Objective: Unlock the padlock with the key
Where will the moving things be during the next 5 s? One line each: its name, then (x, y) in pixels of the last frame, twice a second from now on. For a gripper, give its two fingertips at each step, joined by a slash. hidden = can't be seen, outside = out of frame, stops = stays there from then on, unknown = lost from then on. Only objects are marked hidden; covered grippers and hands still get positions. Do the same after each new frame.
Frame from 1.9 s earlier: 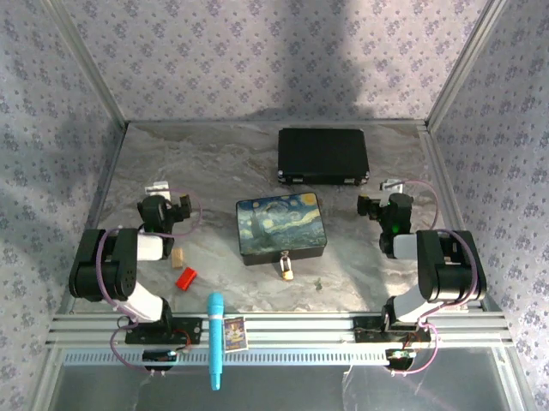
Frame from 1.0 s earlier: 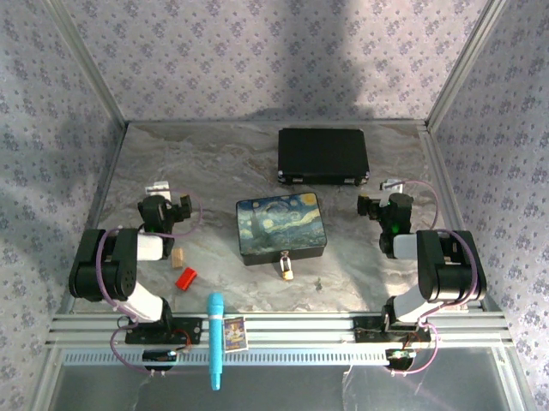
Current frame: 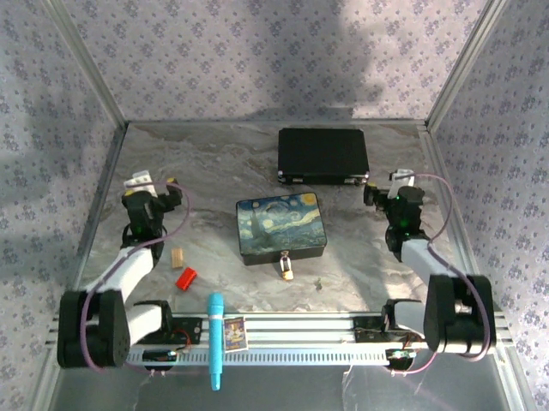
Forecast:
robot's left gripper: (138, 190)/(169, 181) (186, 205)/(208, 191) (238, 239)/(262, 232) (254, 243)/(277, 237) (254, 242)/(276, 236) (252, 240)/(275, 233) (261, 239)/(280, 232) (277, 247)/(288, 235) (287, 252)/(291, 228) (286, 245)/(286, 224) (285, 240)/(285, 235)
robot's right gripper: (373, 184)/(404, 187) (363, 193)/(390, 201) (324, 264)/(344, 265) (318, 284)/(332, 283) (320, 286)/(329, 286) (318, 284)/(318, 284) (319, 284)/(320, 284) (316, 272)/(316, 272) (292, 238)/(293, 238) (282, 238)/(282, 238) (286, 241)/(286, 241)

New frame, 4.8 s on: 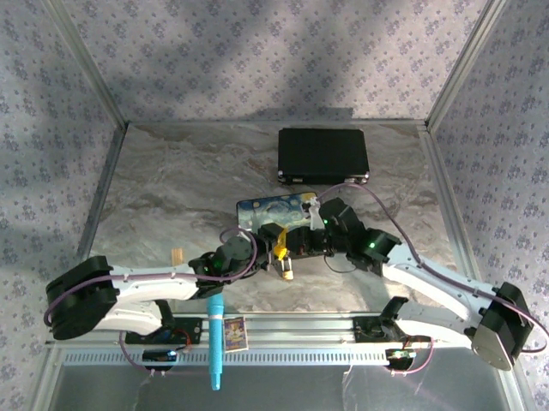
small metal key: hidden hidden (269, 212) (262, 212) (260, 211) (260, 212) (264, 213) (271, 218) (291, 240) (305, 259) (310, 259)
robot's left gripper: (287, 242)/(286, 229) (281, 238)/(281, 237) (265, 217)/(265, 217) (260, 203)/(260, 203) (258, 201)/(258, 201) (261, 202)/(261, 202) (261, 206)/(261, 206) (255, 211)/(261, 202) (264, 250)/(279, 247) (269, 264)/(285, 263) (278, 264)/(294, 263)
robot's right gripper: (283, 241)/(284, 241) (288, 240)/(288, 240) (278, 217)/(288, 220) (264, 215)/(266, 215) (263, 214)/(263, 214) (262, 213)/(262, 213) (265, 216)/(265, 216) (274, 218)/(274, 218) (297, 245)/(297, 245) (309, 263)/(309, 263) (313, 264)/(313, 264)

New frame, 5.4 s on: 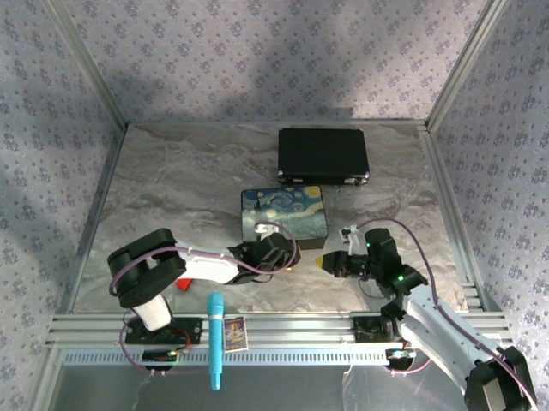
small metal key: (314, 259) (313, 262) (313, 265) (309, 272) (306, 267) (308, 263) (312, 260) (309, 250) (299, 245) (297, 242) (296, 237)
brass padlock: (288, 261) hidden hidden hidden hidden (296, 251) (296, 247) (290, 247) (284, 232) (285, 230) (286, 226)
Starry Night tin box: (284, 219) (285, 219) (285, 219) (286, 219) (284, 217) (283, 213) (280, 210) (277, 212) (273, 205) stops
robot's left gripper: (284, 253)/(296, 251) (290, 254)/(299, 252) (283, 260)/(295, 259) (284, 261)/(291, 260) (289, 258)/(295, 256) (296, 252)/(297, 251) (298, 245)/(298, 245) (288, 249)/(289, 248) (283, 235)/(284, 234) (286, 232)/(286, 231) (287, 228)/(287, 227)
robot's right gripper: (318, 261)/(318, 261) (320, 264)/(320, 264) (321, 267)/(321, 267) (313, 274)/(313, 274) (310, 268)/(310, 268) (311, 266)/(312, 266) (314, 264)/(314, 265) (311, 253)/(311, 253) (302, 247)/(302, 247) (300, 245)/(300, 245) (299, 239)/(299, 239)

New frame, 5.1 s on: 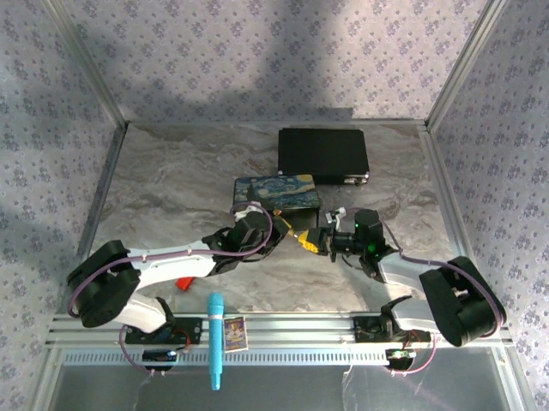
small metal key: (296, 236) (298, 230) (300, 226) (301, 229) (301, 235) (301, 241) (299, 247) (295, 250) (293, 250) (291, 252) (289, 254)
brass padlock: (286, 225) (289, 222) (291, 220) (290, 223) (290, 229) (289, 235) (288, 242) (286, 245) stops
Starry Night tin box: (276, 204) (279, 203) (280, 202) (282, 203) (284, 205) (286, 206) (287, 209) stops
robot's left gripper: (287, 228)/(288, 227) (289, 225)/(289, 224) (294, 223)/(295, 222) (288, 233)/(289, 232) (294, 233)/(294, 232) (293, 236)/(293, 235) (290, 243)/(290, 243) (287, 246)/(288, 246) (287, 246)/(287, 246) (284, 251)/(287, 247) (284, 251)/(286, 249)
robot's right gripper: (299, 239)/(299, 239) (300, 233)/(300, 233) (302, 227)/(303, 227) (311, 232)/(313, 235) (307, 247)/(308, 247) (304, 242)/(305, 243) (301, 255)/(307, 253) (298, 258)/(304, 252) (295, 254)/(296, 253) (291, 259)/(291, 259) (289, 260)/(289, 260)

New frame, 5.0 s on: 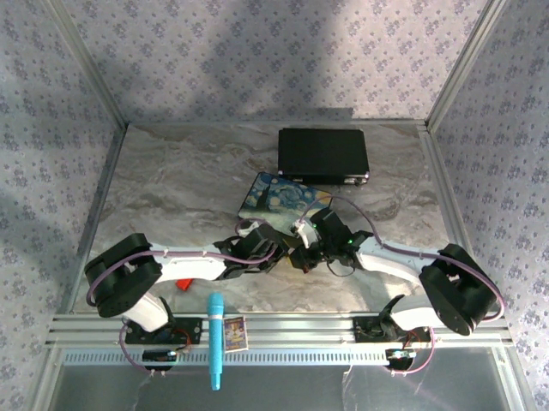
Starry Night tin box: (284, 211) (279, 211) (273, 211) (266, 209) (261, 207) (260, 207) stops
robot's left gripper: (284, 251)/(286, 249) (279, 252)/(280, 251) (271, 253)/(273, 251) (263, 252)/(266, 251) (260, 251)/(266, 250) (256, 251)/(262, 251) (252, 249)/(257, 249) (254, 249)/(259, 249) (254, 249)/(262, 249) (253, 251)/(258, 251) (252, 255)/(261, 256)
robot's right gripper: (289, 260)/(289, 260) (289, 255)/(299, 251) (300, 228)/(320, 229) (291, 215)/(311, 217) (289, 213)/(308, 214) (287, 212)/(306, 213) stops

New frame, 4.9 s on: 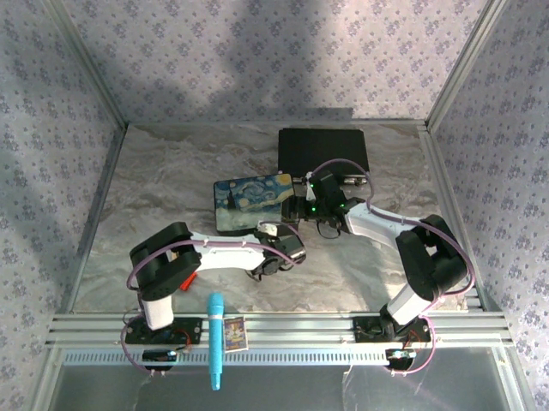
robot's left gripper: (251, 255)/(260, 256) (252, 254)/(255, 255) (257, 255)/(263, 257) (250, 249)/(272, 256) (234, 243)/(265, 243) (224, 246)/(252, 240) (221, 248)/(247, 240) (218, 248)/(245, 240) (212, 230)/(244, 232) (232, 216)/(250, 236) (239, 217)/(246, 229)
robot's right gripper: (286, 210)/(304, 211) (286, 210)/(304, 211) (286, 210)/(304, 211) (286, 209)/(305, 210) (292, 202)/(319, 201) (269, 247)/(288, 240) (253, 256)/(270, 249) (257, 254)/(266, 250) (260, 252)/(263, 251) (260, 249)/(262, 249) (264, 247)/(265, 247)

